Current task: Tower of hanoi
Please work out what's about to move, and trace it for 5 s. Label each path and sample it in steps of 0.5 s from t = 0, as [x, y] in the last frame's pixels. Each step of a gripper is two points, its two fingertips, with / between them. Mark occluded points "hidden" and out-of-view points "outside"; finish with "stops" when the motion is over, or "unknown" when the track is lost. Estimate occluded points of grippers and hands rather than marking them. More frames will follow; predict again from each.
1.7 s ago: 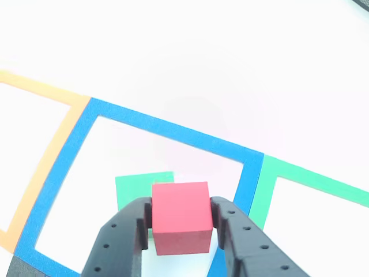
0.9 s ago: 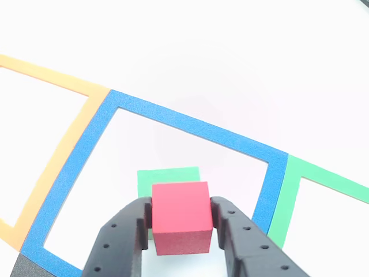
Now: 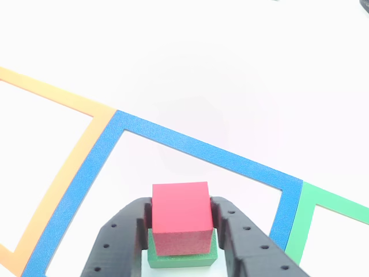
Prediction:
small red cube: [182, 218] [178, 230] [174, 265] [141, 246] [103, 218] [66, 191] hidden hidden hidden hidden hidden
orange block: hidden hidden hidden hidden hidden [239, 177] [203, 208] [162, 243] [131, 256] [112, 243] [102, 233]
black two-finger gripper: [148, 200]/[214, 199] [91, 201]/[214, 199] [128, 199]/[214, 199] [145, 200]/[214, 199] [159, 201]/[214, 199] [172, 201]/[214, 199] [111, 208]/[214, 199] [39, 217]/[214, 199] [0, 222]/[214, 199] stops

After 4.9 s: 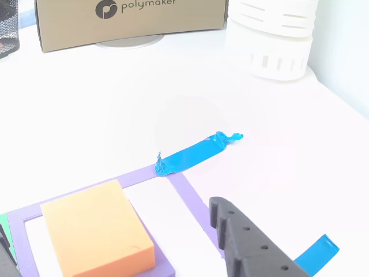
orange block: [97, 233] [116, 234] [134, 235] [140, 229] [142, 221] [144, 214] [154, 207] [159, 204] stops
black two-finger gripper: [0, 226]/[214, 199] [5, 222]/[214, 199] [10, 218]/[214, 199] [22, 215]/[214, 199] [37, 212]/[214, 199] [53, 207]/[214, 199] [88, 202]/[215, 199] [99, 200]/[216, 199] stops

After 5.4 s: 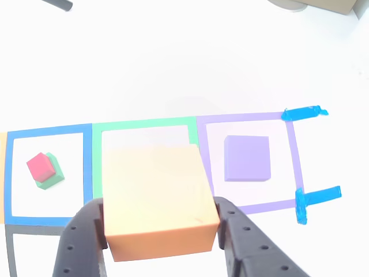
small red cube: [41, 167] [3, 171] hidden hidden hidden hidden hidden hidden hidden [72, 151] [138, 107]
orange block: [159, 204] [159, 204] [159, 204] [159, 204] [159, 204] [159, 204] [157, 208] [160, 248] [176, 245] [203, 194] [238, 160]
black two-finger gripper: [100, 200]/[216, 199] [100, 200]/[216, 199] [100, 200]/[216, 199] [100, 200]/[216, 199] [100, 200]/[216, 199] [100, 200]/[216, 199] [88, 202]/[215, 199] [76, 203]/[214, 199] [117, 202]/[214, 199] [176, 201]/[214, 199] [153, 201]/[214, 199]

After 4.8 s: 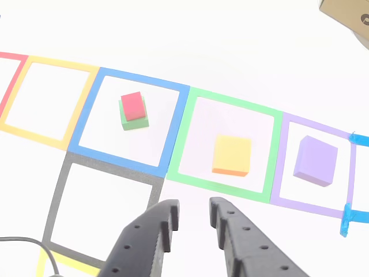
small red cube: [133, 106] [147, 109] [126, 189] [102, 217] [115, 223] [145, 232] [146, 237] [155, 230] [162, 227] [164, 222] [173, 222]
orange block: [232, 155] [251, 169] [268, 258] [291, 276] hidden hidden hidden hidden hidden hidden hidden
black two-finger gripper: [176, 201]/[214, 199] [108, 200]/[214, 199] [50, 208]/[214, 199] [37, 209]/[214, 199] [37, 209]/[214, 199] [37, 209]/[214, 199] [37, 209]/[214, 199] [48, 208]/[214, 199] [80, 203]/[214, 199] [120, 200]/[214, 199] [133, 200]/[215, 199]

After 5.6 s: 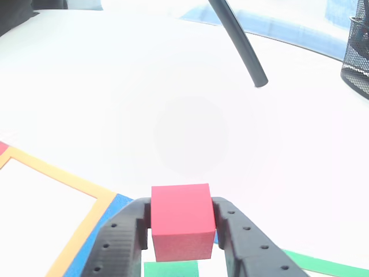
small red cube: [183, 222] [183, 222] [183, 222] [183, 222] [183, 222] [183, 222] [183, 222] [183, 222] [183, 225] [184, 238] [193, 247]
orange block: hidden hidden hidden [110, 247] [69, 275] hidden [3, 275] [3, 275] [3, 275] [5, 274] hidden
black two-finger gripper: [147, 200]/[215, 199] [147, 200]/[215, 199] [147, 200]/[215, 199] [147, 200]/[215, 199] [147, 200]/[215, 199] [147, 200]/[215, 199] [147, 200]/[215, 199] [147, 200]/[215, 199] [135, 200]/[215, 199] [113, 200]/[214, 199] [134, 200]/[214, 199]

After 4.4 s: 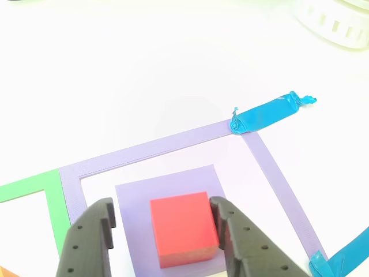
small red cube: [184, 230] [186, 263] [221, 181] [275, 164] [320, 199] [365, 234] hidden hidden hidden hidden hidden
orange block: [5, 274] hidden [116, 200] [169, 184] [221, 205] [272, 226] [285, 254] [315, 260] [342, 274] hidden hidden
black two-finger gripper: [109, 200]/[214, 199] [124, 200]/[214, 199] [167, 201]/[214, 199] [147, 203]/[214, 199] [94, 207]/[214, 199] [40, 210]/[214, 199] [18, 215]/[214, 199] [18, 215]/[214, 199] [18, 215]/[214, 199] [19, 215]/[214, 199] [24, 214]/[214, 199]

